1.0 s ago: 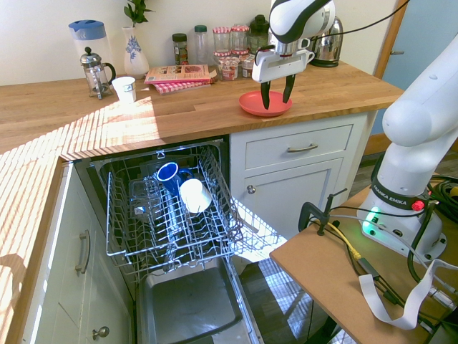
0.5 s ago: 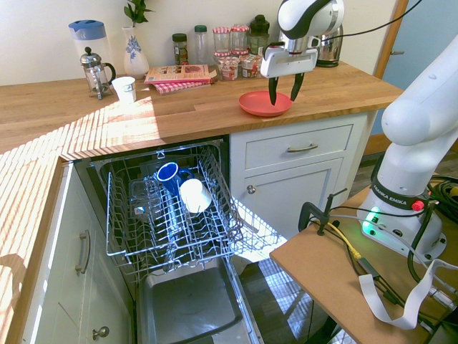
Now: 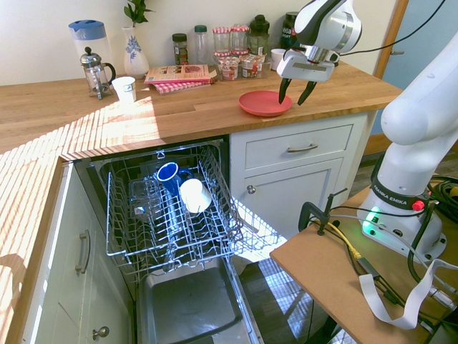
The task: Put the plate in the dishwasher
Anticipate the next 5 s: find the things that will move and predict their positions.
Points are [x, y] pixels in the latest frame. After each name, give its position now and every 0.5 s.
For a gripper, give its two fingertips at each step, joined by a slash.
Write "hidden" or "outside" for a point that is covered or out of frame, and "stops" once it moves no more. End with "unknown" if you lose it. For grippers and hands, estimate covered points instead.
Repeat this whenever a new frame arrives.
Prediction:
red plate: [266, 103] [264, 103] [260, 104] [257, 104] [252, 102] [228, 80] [166, 77] [150, 159] [151, 203] [154, 230] [167, 235]
gripper: [299, 103]/[281, 101] [288, 104]/[271, 99] [283, 104]/[271, 100] [282, 105]/[275, 103] [274, 99]/[273, 99] [246, 44]/[246, 44] [172, 40]/[172, 40] [150, 134]/[150, 134] [130, 175]/[130, 175] [135, 197]/[135, 197] [153, 212]/[153, 212]

